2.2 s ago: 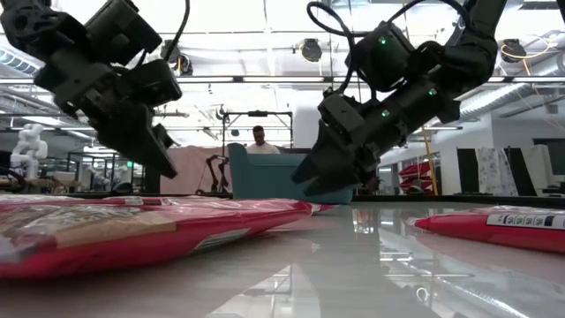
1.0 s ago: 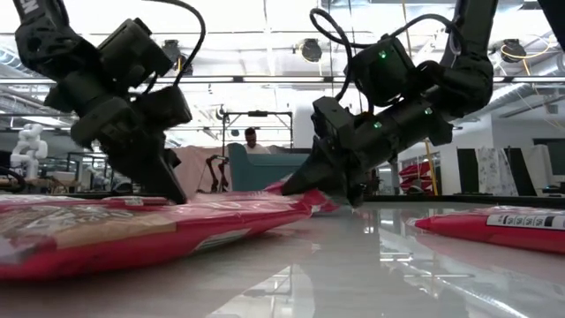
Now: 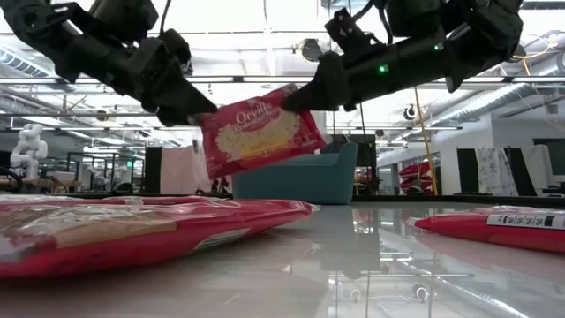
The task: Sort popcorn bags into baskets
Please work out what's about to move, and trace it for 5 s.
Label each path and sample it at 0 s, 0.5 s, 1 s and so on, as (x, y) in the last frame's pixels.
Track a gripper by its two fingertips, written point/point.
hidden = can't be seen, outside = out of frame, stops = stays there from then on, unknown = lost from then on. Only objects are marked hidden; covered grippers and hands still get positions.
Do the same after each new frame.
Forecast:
red popcorn bag: (260, 133) (269, 107) (278, 82) (284, 84) (285, 125) (286, 150) hidden hidden hidden hidden hidden
red popcorn bag: (505, 228) (505, 228) (505, 228) (505, 228) (505, 228) (505, 228) (505, 228) (505, 228) (505, 228) (504, 229) (473, 225)
robot's left gripper: (218, 124)/(215, 110) (227, 108)/(226, 107) (248, 64)/(248, 64) (269, 60)/(269, 60) (275, 122)/(276, 122) (271, 133)/(271, 133) (258, 133)/(263, 133) (245, 105)/(245, 102) (235, 95)/(233, 92) (231, 95)/(228, 91) (237, 80)/(235, 76)
robot's right gripper: (283, 104)/(283, 104) (284, 96)/(284, 96) (324, 91)/(331, 90) (362, 112)/(372, 111) (370, 104)/(377, 104) (370, 103)/(376, 103) (369, 102)/(375, 102) (367, 100)/(374, 102) (384, 78)/(382, 99) (535, 99)/(511, 134) (428, 224)/(428, 224)

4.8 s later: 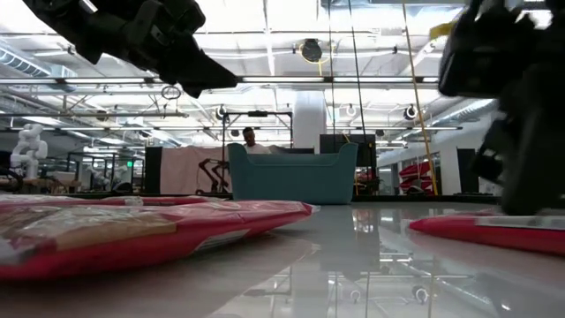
red popcorn bag: (501, 231) (431, 216) (431, 216) (431, 216) (400, 204) (341, 164) (323, 145) (305, 136) (275, 99) (231, 47) (229, 34)
robot's left gripper: (236, 82)/(234, 79) (237, 81)/(235, 77) (234, 94)/(231, 91) (241, 94)/(239, 90) (242, 91)/(239, 87) (255, 88)/(251, 86) (281, 119)/(274, 119) (287, 117)/(286, 118) (275, 97)/(275, 96) (218, 36)/(217, 35) (212, 14)/(211, 13)
robot's right gripper: (515, 210)/(511, 213) (353, 184)/(353, 184) (440, 168)/(431, 172) (499, 196)/(454, 193) (427, 213)/(426, 212) (355, 123)/(355, 123) (336, 97)/(336, 97) (320, 78)/(320, 78) (322, 63)/(325, 66) (310, 59)/(318, 69) (272, 51)/(281, 69)

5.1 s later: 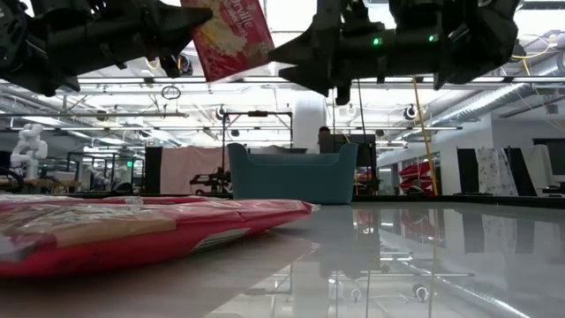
red popcorn bag: (229, 32) (228, 30) (230, 30) (245, 54) (263, 85) (281, 115) (284, 131) (287, 145) (285, 151) (282, 154) (286, 167)
robot's left gripper: (212, 14)/(211, 12) (212, 13)/(211, 11) (212, 13)/(210, 8) (224, 80)/(222, 66) (223, 102)/(222, 94) (221, 110)/(221, 104) stops
robot's right gripper: (269, 56)/(279, 73) (241, 37)/(248, 51) (246, 56)/(246, 57) (299, 45)/(299, 45) (325, 76)/(325, 76) (313, 116)/(313, 116) (312, 138)/(312, 138) (315, 141)/(315, 141) (311, 139)/(312, 139) (305, 133)/(307, 133) (297, 124)/(298, 124)

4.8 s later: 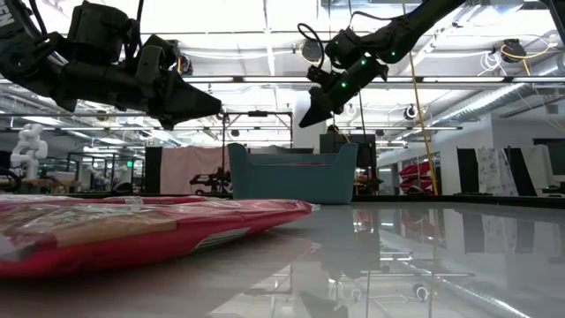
red popcorn bag: (155, 202) (155, 202) (155, 202) (155, 202) (159, 202) (164, 193) (187, 178) (187, 174) (187, 176) (193, 177) (197, 173)
robot's left gripper: (221, 109)/(221, 104) (216, 128)/(216, 124) (190, 169)/(189, 173) (197, 189)/(194, 201) (205, 206)/(203, 213) (202, 200)/(202, 201) (238, 149)/(238, 149) (246, 134)/(246, 134) (246, 131)/(246, 131) (247, 121)/(247, 125) (192, 125)/(193, 128)
robot's right gripper: (300, 126)/(301, 126) (287, 125)/(288, 126) (259, 122)/(260, 124) (270, 125)/(272, 128) (273, 132)/(275, 135) (281, 144)/(284, 146) (274, 173)/(284, 186) (238, 126)/(245, 162) (227, 135)/(232, 160) (234, 153)/(234, 154) (242, 147)/(242, 147)

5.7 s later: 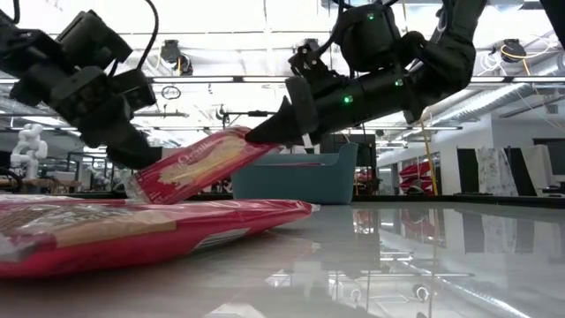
red popcorn bag: (201, 167) (206, 160) (227, 126) (263, 87) (288, 98) (279, 139) (281, 153) (285, 159) stops
robot's left gripper: (162, 172)/(152, 156) (159, 157)/(157, 155) (188, 129)/(188, 128) (228, 68)/(228, 68) (268, 95)/(268, 95) (258, 131)/(258, 132) (261, 124)/(260, 128) (258, 130)/(258, 131) (282, 137)/(282, 146) (281, 151)/(281, 159) (278, 153)/(278, 164)
robot's right gripper: (247, 139)/(247, 139) (247, 135)/(247, 135) (286, 117)/(291, 116) (358, 111)/(367, 117) (376, 106)/(378, 117) (380, 110)/(381, 120) stops

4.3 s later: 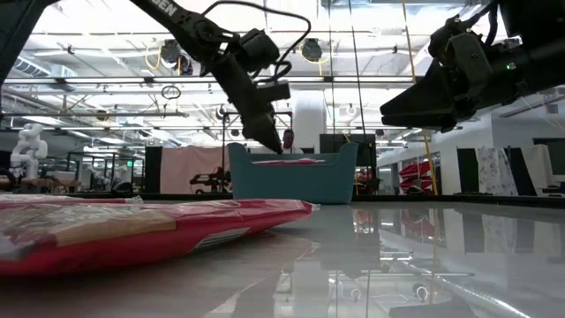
red popcorn bag: (288, 163) (287, 163) (286, 161) (280, 156) (274, 140) (272, 126) (274, 142) (278, 157) (282, 163) stops
robot's left gripper: (281, 145)/(281, 153) (281, 152)/(281, 164) (278, 165)/(278, 176) (281, 161)/(281, 162) (273, 127)/(273, 127) (267, 100)/(267, 100) (268, 130)/(268, 129) (266, 135)/(267, 138) (257, 143)/(258, 141) (235, 108)/(232, 106) (199, 129)/(192, 126)
robot's right gripper: (380, 112)/(382, 122) (380, 112)/(382, 122) (380, 111)/(382, 122) (381, 113)/(382, 123) (381, 113)/(382, 123) (380, 112)/(382, 122) (378, 115)/(380, 124) (378, 115)/(381, 124) (379, 114)/(381, 126) (358, 116)/(352, 135) (307, 193)/(294, 196)

